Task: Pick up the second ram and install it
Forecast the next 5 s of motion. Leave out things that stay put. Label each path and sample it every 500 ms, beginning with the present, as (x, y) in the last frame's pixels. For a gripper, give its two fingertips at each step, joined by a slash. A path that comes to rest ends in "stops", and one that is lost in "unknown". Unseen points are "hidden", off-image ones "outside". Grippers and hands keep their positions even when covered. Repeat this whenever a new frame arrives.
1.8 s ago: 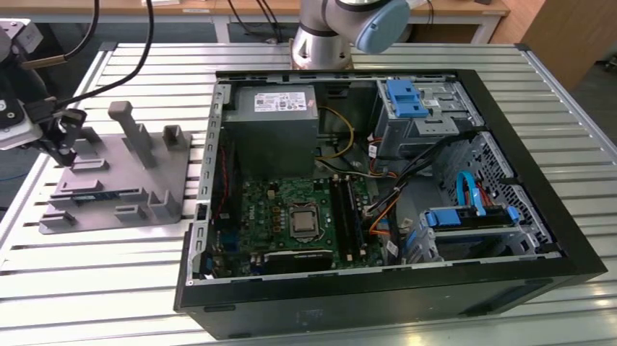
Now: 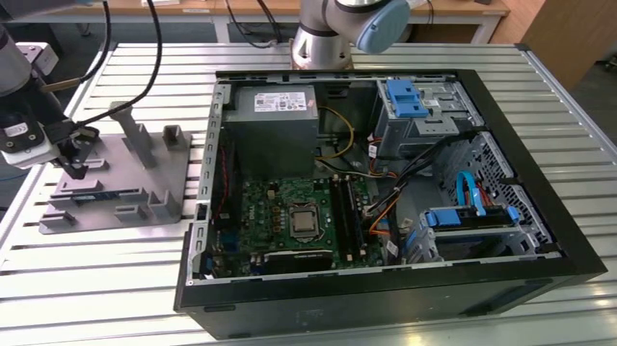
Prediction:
gripper: (84, 177)/(84, 177) (87, 180)/(87, 180) (93, 182)/(93, 182) (98, 184)/(98, 184) (97, 189)/(97, 189) (102, 193)/(102, 193) stops

